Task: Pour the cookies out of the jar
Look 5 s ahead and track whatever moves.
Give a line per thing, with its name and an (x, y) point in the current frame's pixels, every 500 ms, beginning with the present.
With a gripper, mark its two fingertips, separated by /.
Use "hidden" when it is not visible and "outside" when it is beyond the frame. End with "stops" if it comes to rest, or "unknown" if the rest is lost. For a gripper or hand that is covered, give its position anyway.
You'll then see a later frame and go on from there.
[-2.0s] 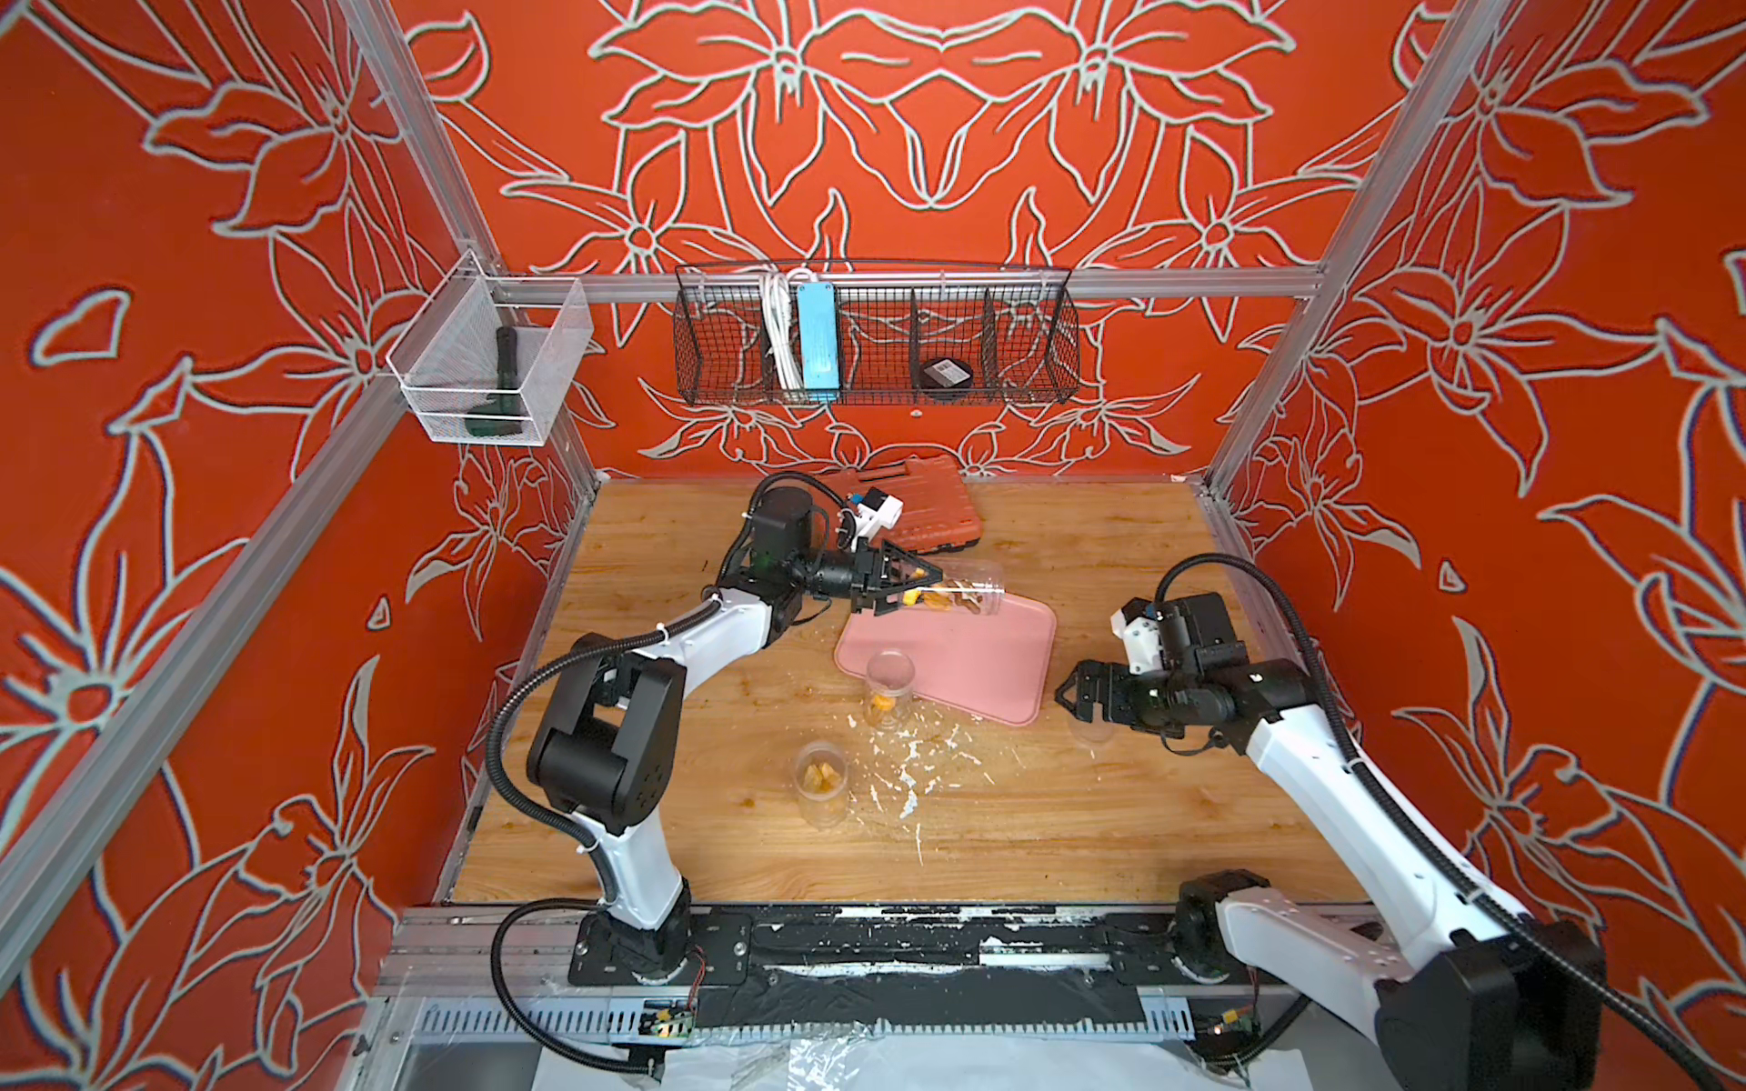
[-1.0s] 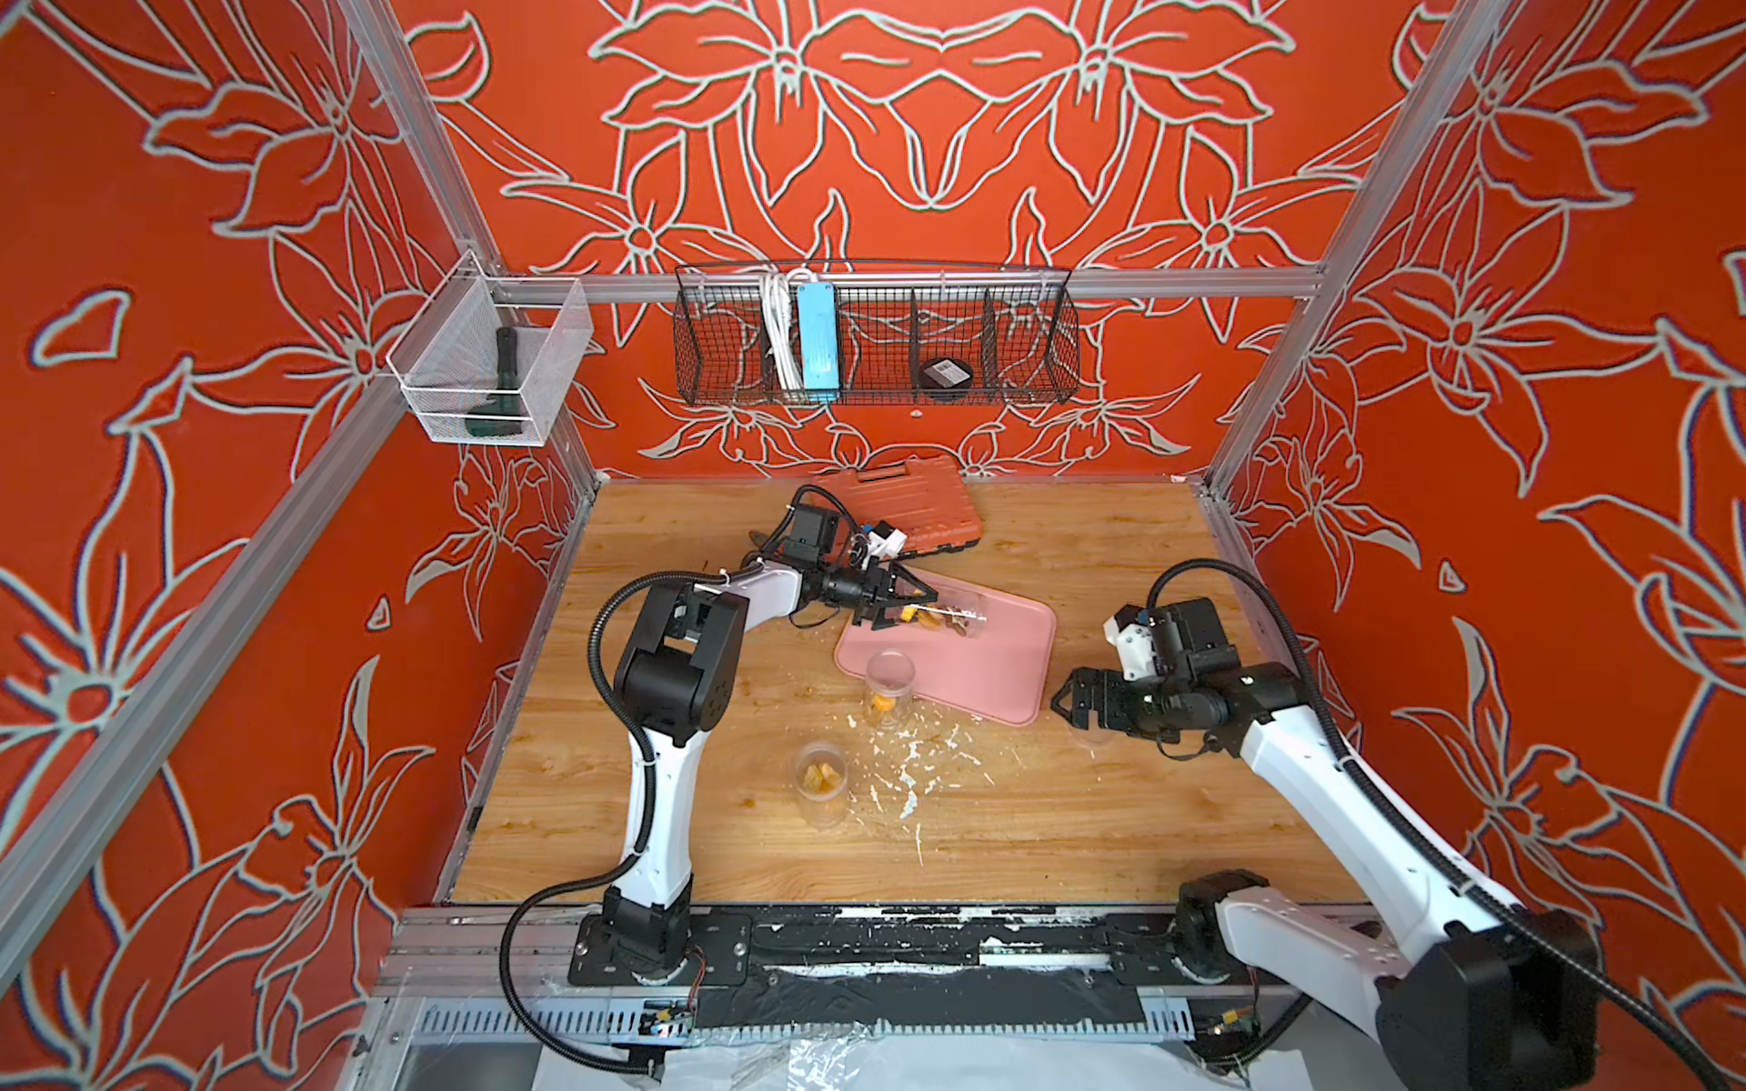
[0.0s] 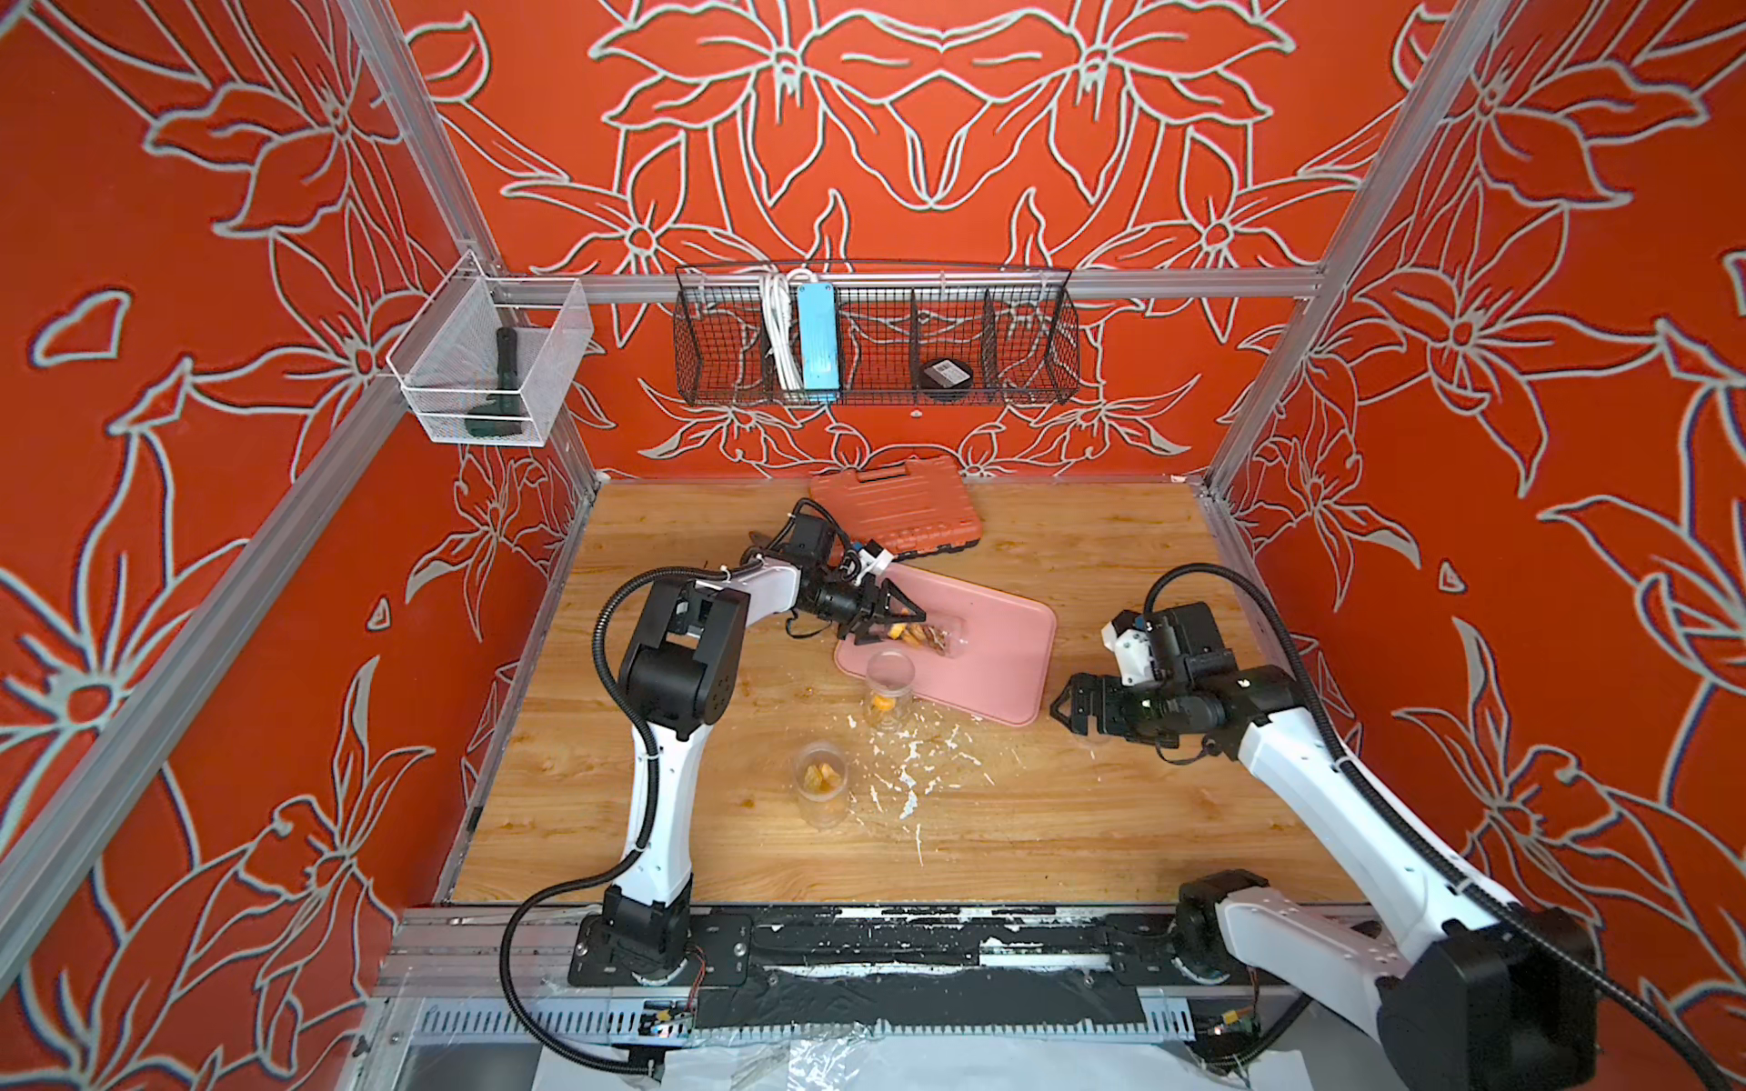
clear plastic jar: (919, 630) (920, 626) (922, 611) (922, 610) (922, 608) (919, 603) (918, 602) (913, 582) (908, 559) (903, 608) (919, 638)
brown star cookie: (933, 638) (946, 638) (1002, 639) (1020, 641) stops
round orange cookie: (919, 638) (931, 637) (982, 628) (999, 622) stops
round orange cookie: (908, 636) (916, 633) (953, 628) (979, 646) (979, 646) (982, 649) (1001, 663) stops
yellow fish-shaped cookie: (898, 630) (897, 627) (894, 616) (893, 616) (898, 616) (926, 614) (985, 633) stops
left gripper: (925, 614)/(908, 638) (925, 611)/(909, 634) (925, 600)/(911, 616) (925, 600)/(911, 616) (925, 599)/(911, 613) (925, 592)/(911, 608) (924, 595)/(910, 607) (910, 576)/(901, 587) (895, 554)/(892, 565) (887, 603)/(884, 616) (898, 633)/(898, 644)
right gripper: (1050, 704)/(1056, 720) (1050, 704)/(1055, 720) (1048, 706)/(1053, 720) (1048, 706)/(1053, 720) (1048, 706)/(1053, 720) (1048, 706)/(1053, 720) (1048, 706)/(1053, 720) (1046, 657)/(1049, 669) (1045, 595)/(1045, 606) (1015, 603)/(1018, 616) (1012, 627)/(1015, 644)

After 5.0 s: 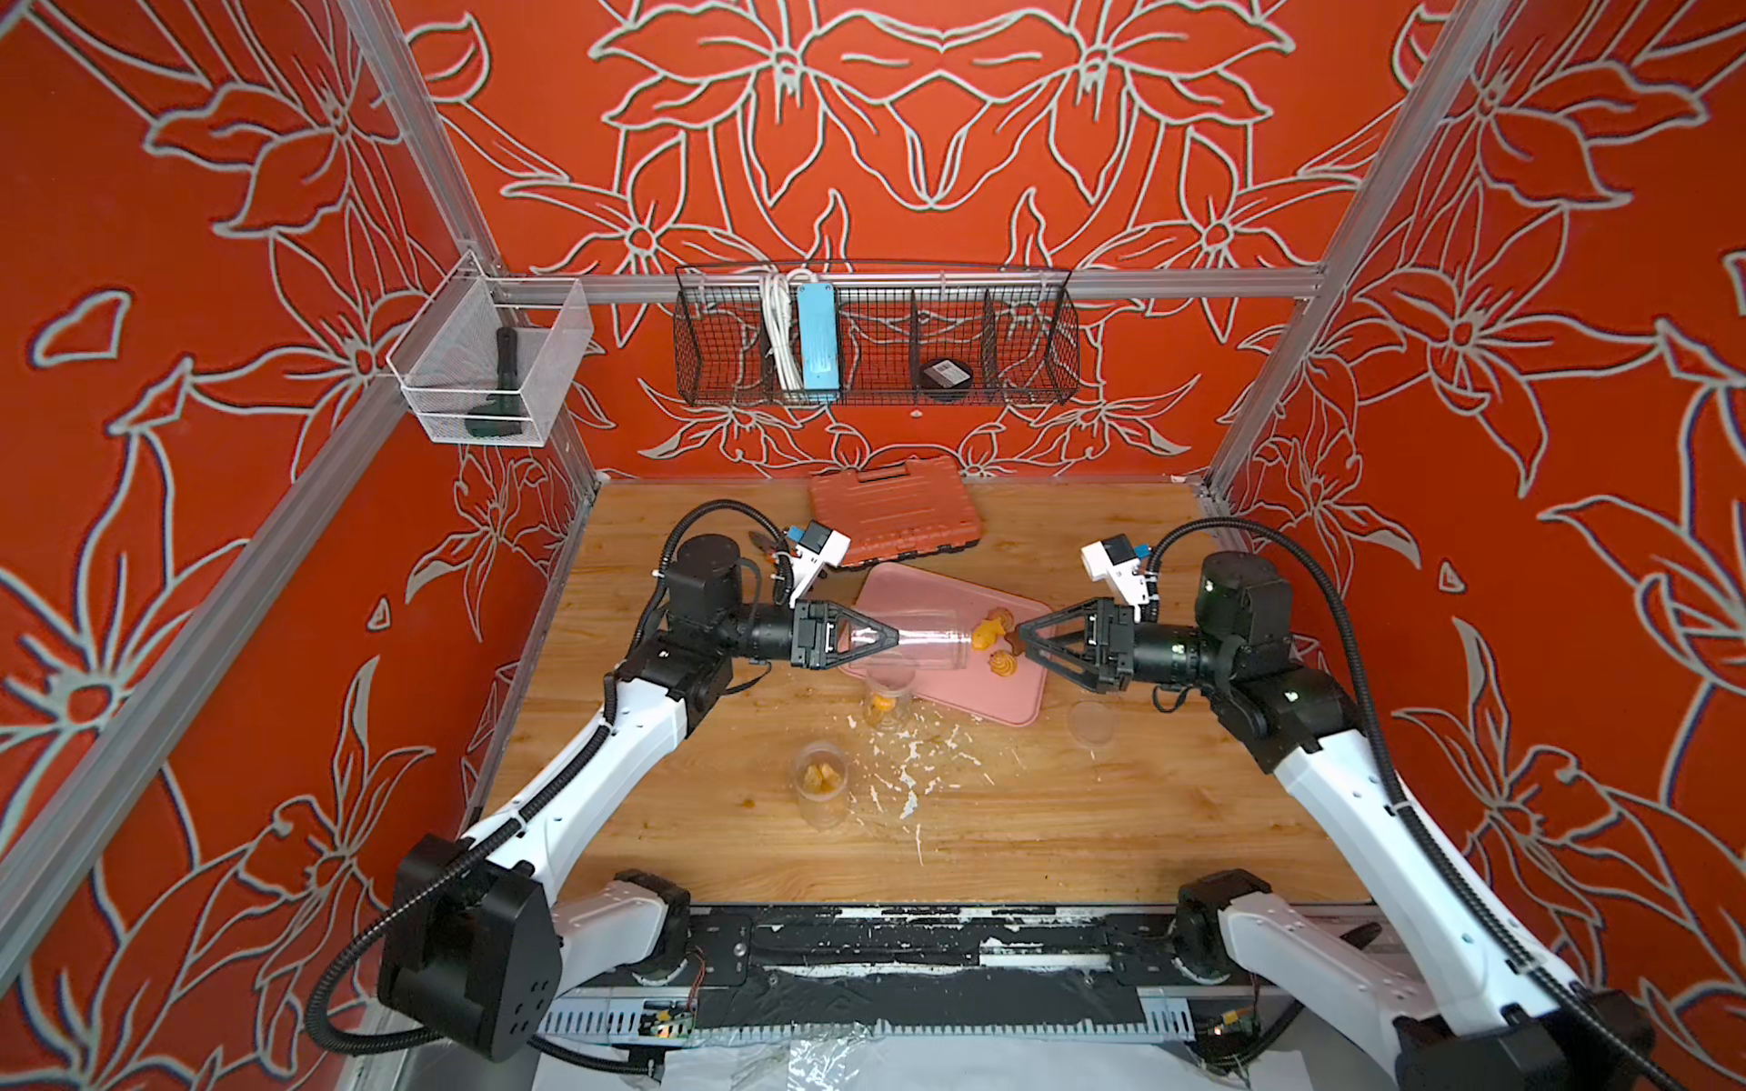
clear plastic jar: (919, 638) (925, 644) (925, 644) (925, 644) (925, 644) (925, 644) (925, 646) (931, 641) (970, 618) (1033, 615) (1099, 632)
left gripper: (898, 633)/(898, 644) (903, 638)/(903, 649) (903, 638)/(903, 649) (903, 638)/(903, 649) (905, 638)/(905, 649) (906, 638)/(906, 650) (905, 637)/(905, 650) (897, 626)/(894, 639) (872, 610)/(870, 620) stops
right gripper: (1012, 627)/(1015, 644) (982, 630)/(985, 655) (961, 632)/(963, 658) (946, 633)/(949, 657) (943, 633)/(946, 657) (941, 633)/(944, 657) (941, 636)/(944, 657) (950, 629)/(953, 652) (996, 602)/(1002, 631) (1050, 601)/(1062, 623) (1101, 616)/(1121, 631)

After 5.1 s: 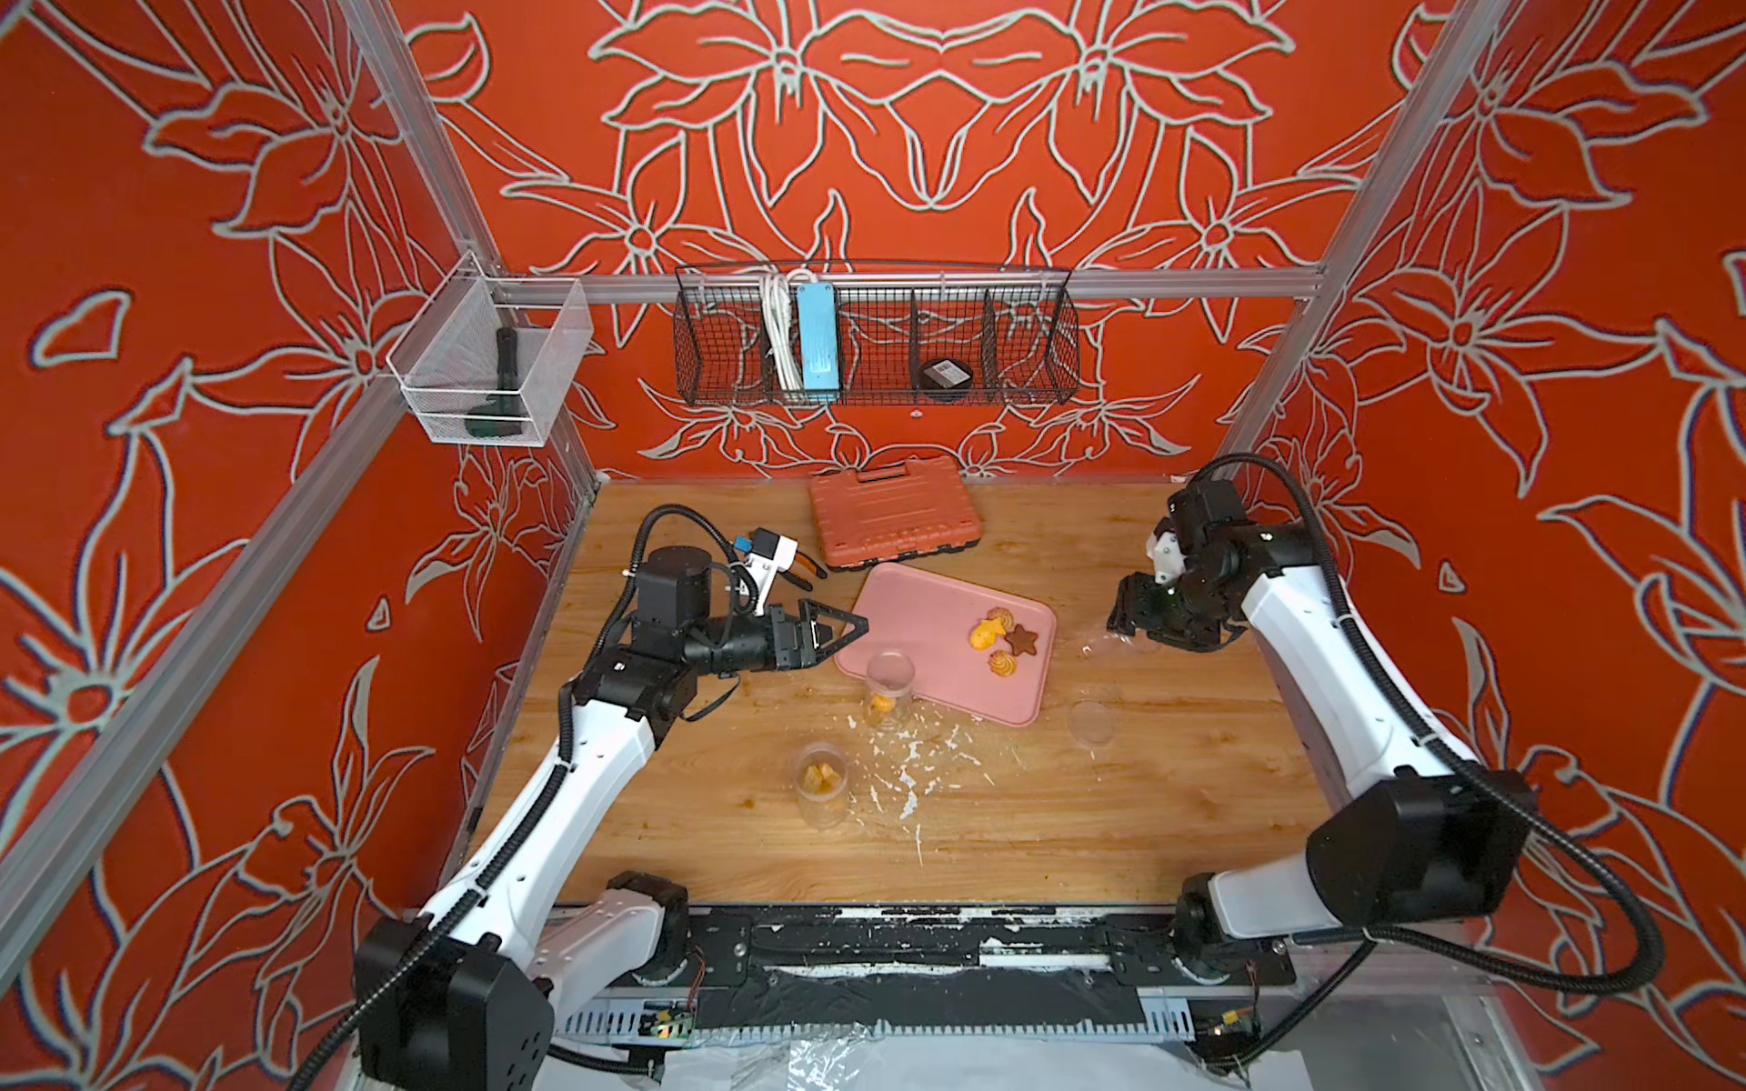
left gripper: (870, 622)/(868, 630) (870, 622)/(868, 630) (870, 622)/(868, 630) (870, 622)/(868, 630) (870, 622)/(868, 630) (870, 622)/(868, 630) (870, 622)/(868, 630) (864, 634)/(861, 644) (851, 642)/(849, 653) (829, 637)/(830, 648) (808, 633)/(810, 644)
right gripper: (1110, 622)/(1132, 636) (1121, 636)/(1149, 641) (1113, 641)/(1143, 646) (1108, 644)/(1140, 649) (1102, 646)/(1146, 652) (1102, 646)/(1148, 652) (1113, 631)/(1155, 639) (1033, 632)/(1063, 648) (951, 646)/(977, 660) (901, 671)/(939, 667) (851, 696)/(900, 674)

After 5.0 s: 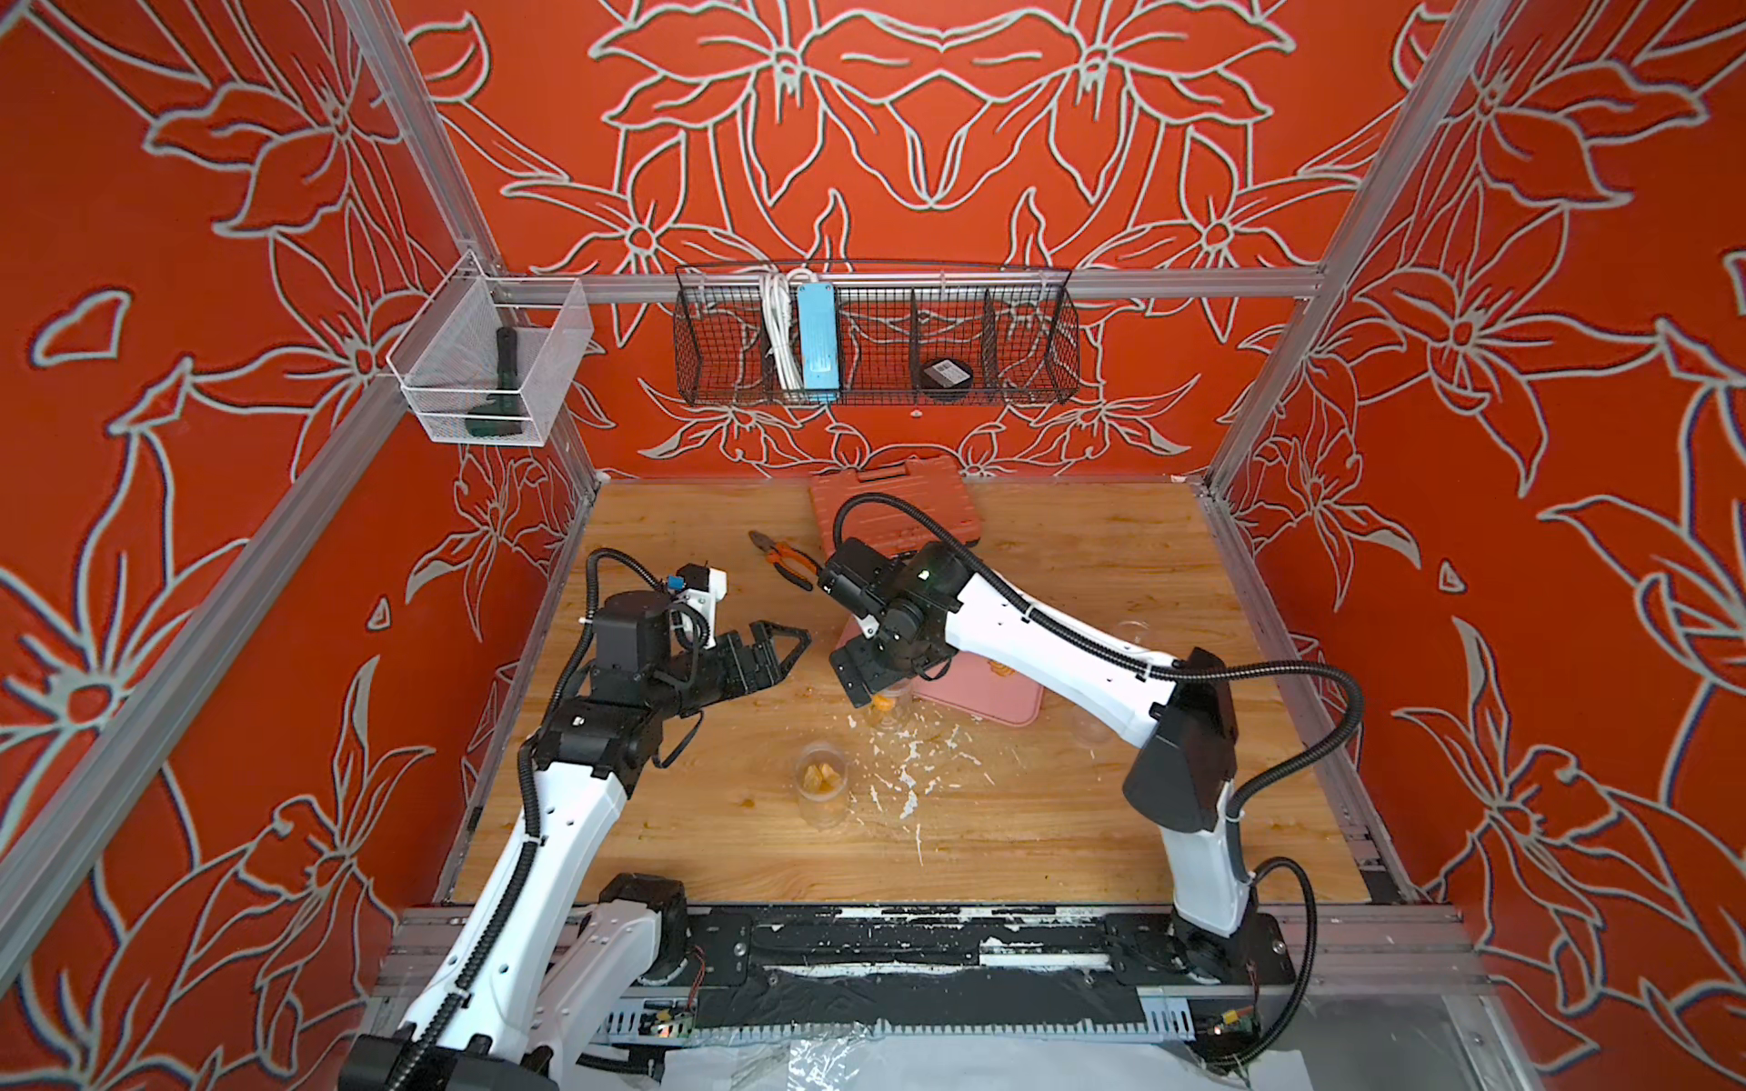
clear plastic jar with lid: (887, 685) (887, 685) (887, 685) (887, 685) (887, 685) (887, 685) (914, 683) (941, 682) (955, 652) (959, 622) (958, 597)
left gripper: (808, 633)/(810, 644) (808, 633)/(810, 644) (808, 633)/(810, 644) (808, 633)/(810, 644) (808, 633)/(811, 644) (810, 633)/(813, 644) (819, 635)/(820, 646) (828, 638)/(828, 649) (854, 635)/(851, 649) (885, 632)/(880, 650) (917, 630)/(914, 652)
right gripper: (851, 696)/(900, 674) (854, 704)/(906, 679) (862, 701)/(913, 678) (868, 694)/(915, 675) (868, 698)/(910, 679) (870, 698)/(908, 679) (901, 687)/(937, 679) (932, 676)/(966, 679) (956, 638)/(978, 655) (971, 603)/(982, 628) (977, 581)/(982, 606)

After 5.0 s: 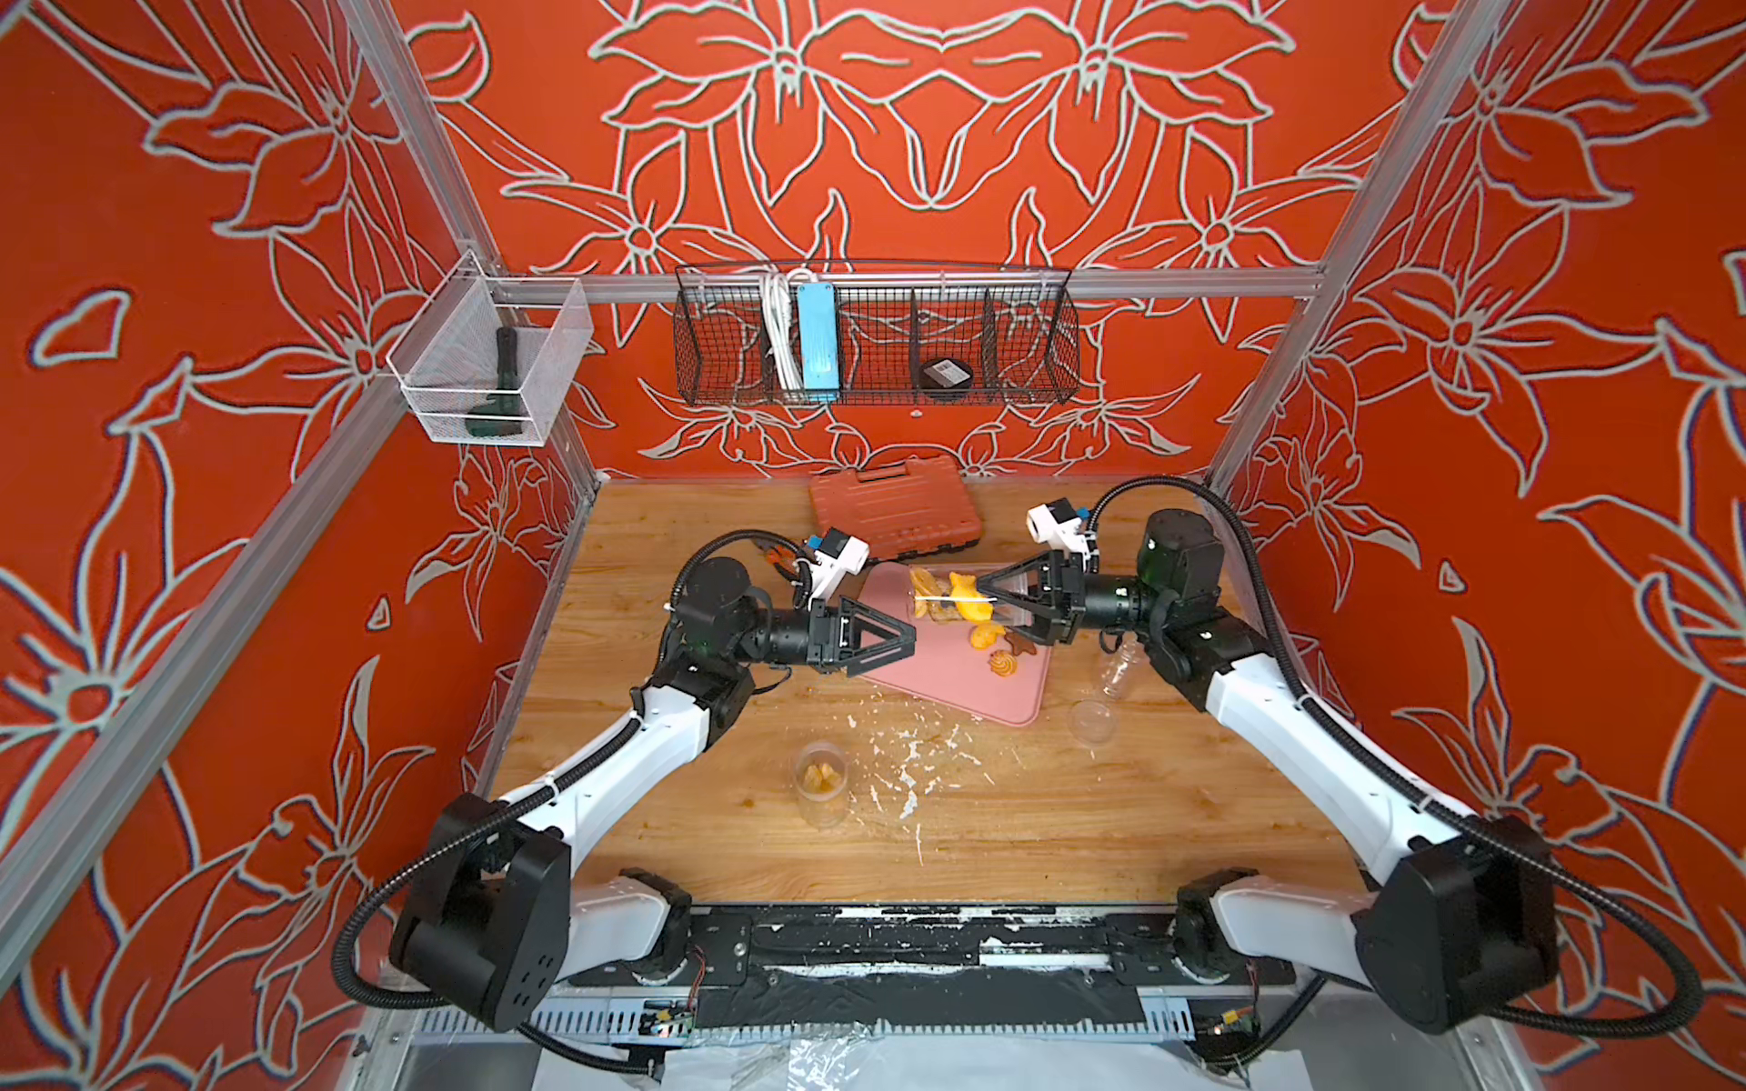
clear plastic jar with lid: (958, 597) (938, 625) (938, 625) (936, 629) (936, 630) (936, 632) (936, 641) stops
right gripper: (977, 581)/(982, 606) (952, 606)/(960, 627) (952, 608)/(960, 627) (950, 611)/(958, 630) (949, 612)/(958, 631) (952, 615)/(960, 636) (969, 622)/(974, 649) (979, 625)/(985, 655) (979, 625)/(985, 654) stops

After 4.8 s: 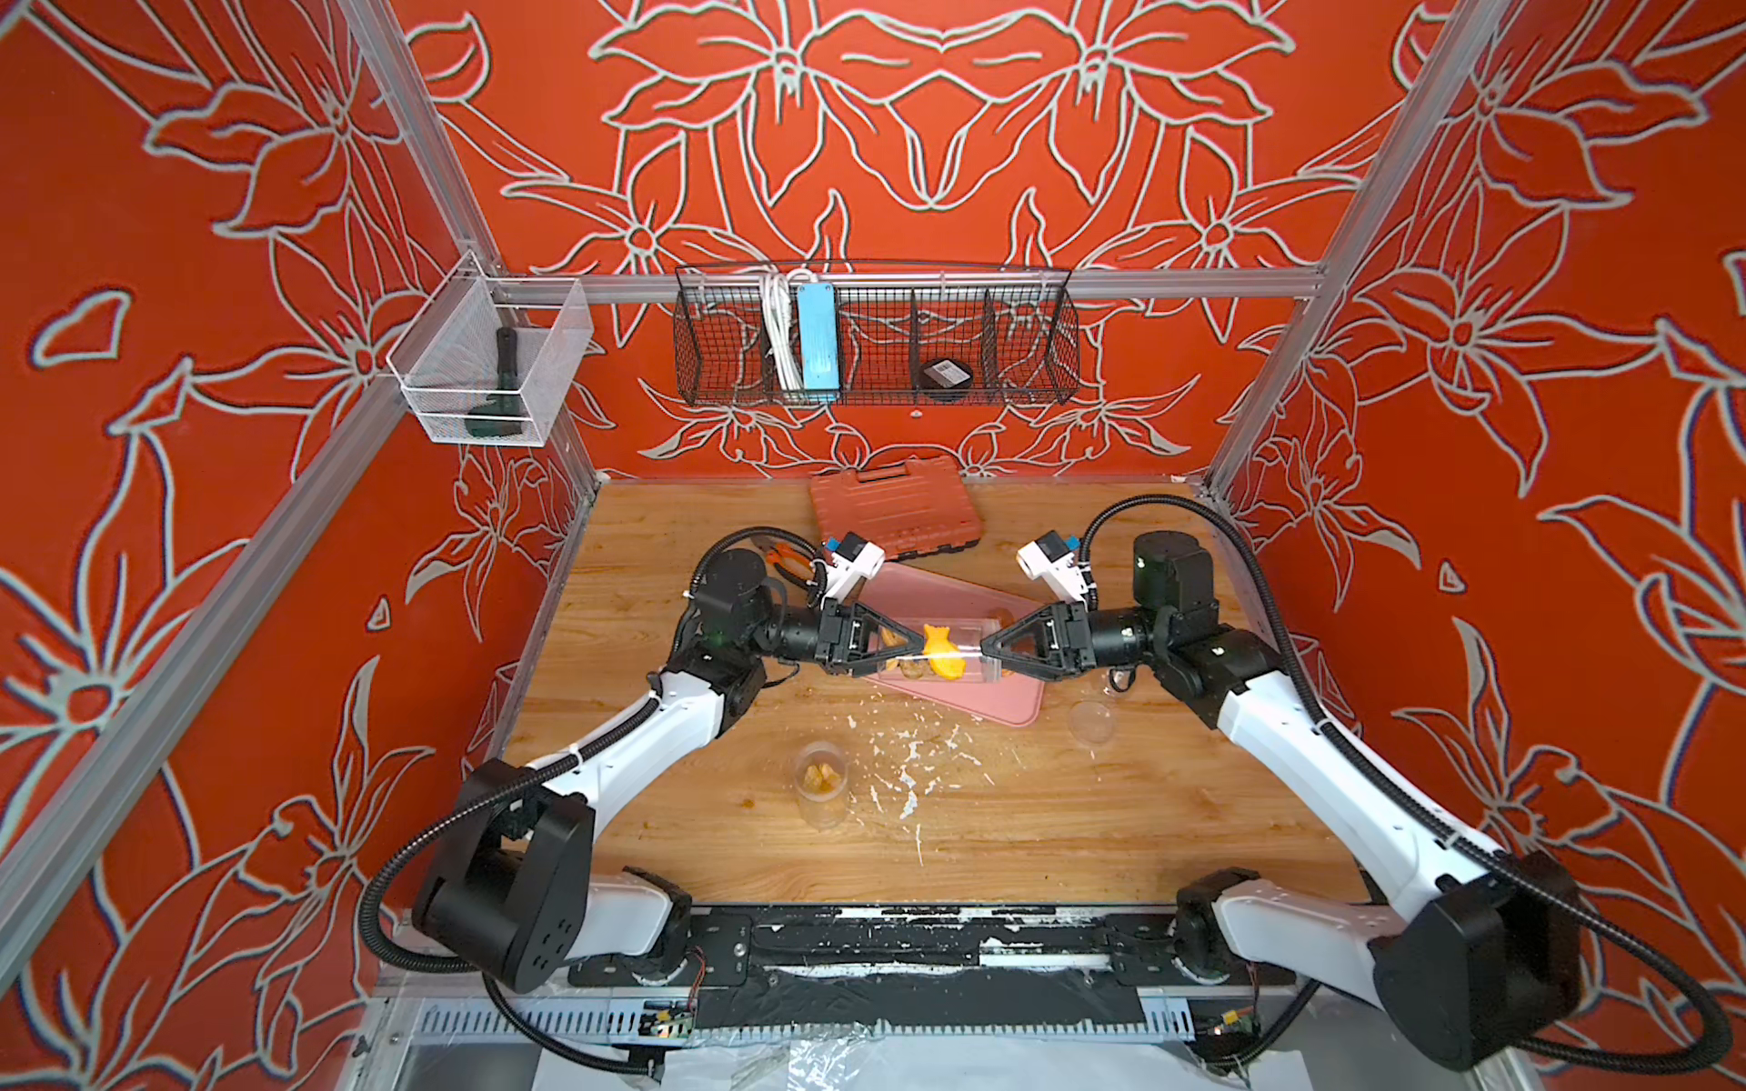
right gripper: (979, 641)/(982, 652) (981, 636)/(984, 646) (982, 630)/(985, 641) (1000, 635)/(1001, 682) (984, 638)/(984, 690) (977, 634)/(982, 686) (974, 631)/(980, 678) (976, 632)/(981, 671) (978, 636)/(982, 658) stops

